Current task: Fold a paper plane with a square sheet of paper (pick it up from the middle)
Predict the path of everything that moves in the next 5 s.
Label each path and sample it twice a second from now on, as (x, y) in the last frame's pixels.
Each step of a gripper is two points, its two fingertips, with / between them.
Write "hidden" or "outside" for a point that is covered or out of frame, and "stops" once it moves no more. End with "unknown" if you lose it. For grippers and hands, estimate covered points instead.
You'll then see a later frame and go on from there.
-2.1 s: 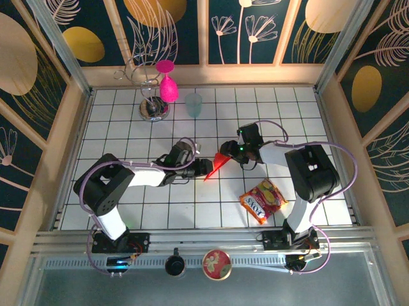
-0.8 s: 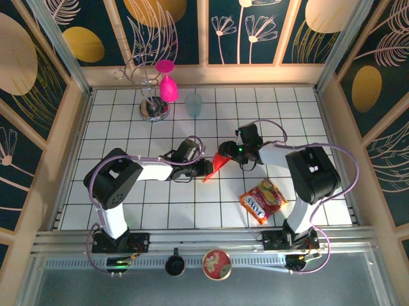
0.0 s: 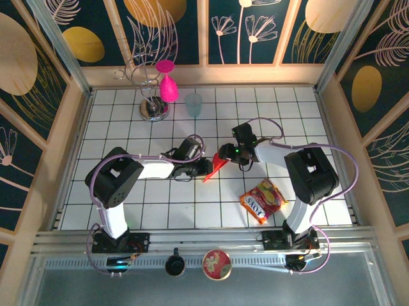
robot's right gripper: (221, 156)/(233, 159) (224, 157)/(233, 159) (224, 156)/(233, 158) (226, 157)/(233, 159) (226, 156)/(233, 158) (223, 147)/(229, 149) (216, 152)/(218, 153) (221, 156)/(223, 158) (222, 157)/(224, 158) (224, 159)/(226, 160) (224, 159)/(226, 160)

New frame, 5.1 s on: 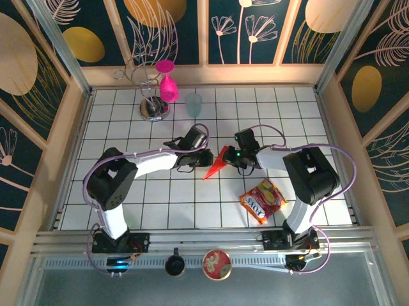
robot's left gripper: (208, 161)/(211, 161) (218, 166)/(218, 166) (220, 167)/(220, 167) (218, 168)/(218, 168) (218, 167)/(218, 167) (220, 169)/(220, 169) (218, 171)/(218, 171) (214, 176)/(214, 176) (207, 184)/(207, 184) (207, 179)/(207, 179) (212, 175)/(212, 175)

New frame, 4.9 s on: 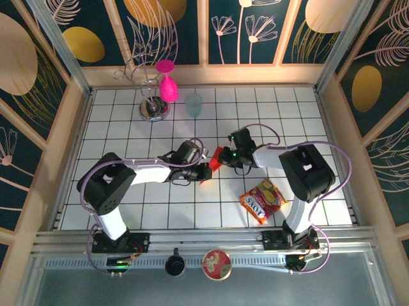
robot's left gripper: (211, 175)/(211, 175) (213, 173)/(213, 173) (212, 175)/(212, 175) (212, 175)/(212, 175) (213, 170)/(213, 170) (211, 173)/(211, 173) (211, 173)/(211, 173) (208, 155)/(213, 154) (171, 160)/(188, 155) (162, 164)/(181, 159) (162, 165)/(181, 160)
robot's right gripper: (218, 160)/(220, 160) (218, 160)/(219, 161) (216, 153)/(218, 153) (217, 155)/(218, 156) (218, 158)/(219, 159) (218, 158)/(219, 158) (233, 148)/(234, 148) (235, 138)/(242, 141) (212, 150)/(224, 154) (208, 157)/(222, 162) (212, 160)/(224, 164)

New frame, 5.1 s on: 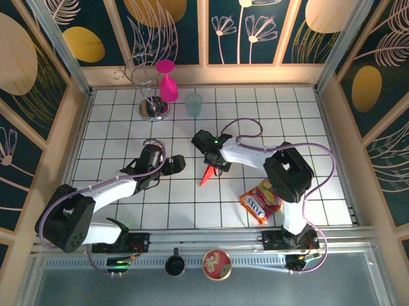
red paper plane: (216, 163) (215, 164) (215, 163) (215, 163) (195, 139) (196, 151) (197, 159) (198, 158) (201, 153) (203, 156) (203, 158)
robot's left gripper: (162, 165)/(181, 161) (163, 164)/(182, 160) (164, 163)/(183, 159) (161, 160)/(179, 155) (153, 155)/(168, 145) (167, 158)/(176, 152) (183, 164)/(188, 160) (188, 162)/(189, 161) (188, 153)/(188, 153) (188, 160)/(188, 160) (190, 159)/(190, 159)
robot's right gripper: (213, 160)/(224, 164) (217, 161)/(224, 164) (219, 164)/(223, 165) (222, 157)/(222, 157) (202, 137)/(202, 137) (199, 152)/(199, 152) (204, 157)/(204, 157) (205, 156)/(205, 157) (212, 151)/(212, 151) (215, 155)/(215, 155) (214, 152)/(219, 154)

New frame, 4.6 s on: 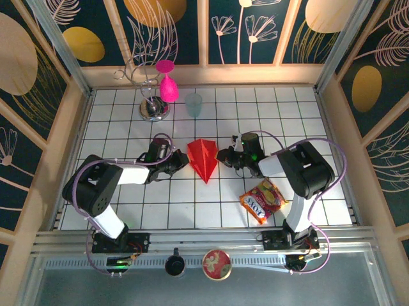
red paper plane: (203, 157) (203, 158) (202, 159) (202, 159) (203, 159) (203, 159) (206, 159) (218, 137) (228, 129) stops
robot's left gripper: (188, 160)/(188, 160) (190, 159)/(190, 159) (190, 159)/(190, 159) (190, 159)/(190, 159) (191, 159)/(191, 159) (191, 159)/(191, 159) (185, 158)/(189, 155) (166, 155)/(179, 148) (157, 158)/(174, 150) (157, 161)/(174, 153) (157, 161)/(175, 153)
robot's right gripper: (215, 156)/(215, 156) (209, 152)/(215, 154) (202, 161)/(210, 163) (195, 165)/(206, 166) (197, 165)/(206, 166) (200, 165)/(205, 166) (204, 165)/(205, 165) (217, 142)/(218, 142) (226, 135)/(227, 135) (227, 135)/(230, 135) (225, 134)/(232, 134)

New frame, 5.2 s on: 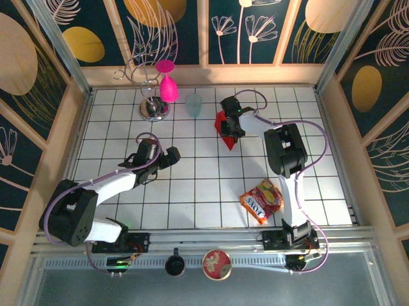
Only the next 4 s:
robot's left gripper: (157, 161)/(175, 153) (157, 161)/(175, 153) (154, 146)/(173, 138) (117, 134)/(139, 123) (96, 148)/(119, 138) (104, 145)/(126, 139) (106, 141)/(129, 136) (106, 141)/(129, 137) (113, 137)/(136, 137)
robot's right gripper: (225, 133)/(233, 133) (225, 132)/(233, 132) (227, 121)/(237, 122) (274, 104)/(295, 111) (294, 139)/(314, 150) (285, 138)/(306, 145) (282, 137)/(303, 142) stops

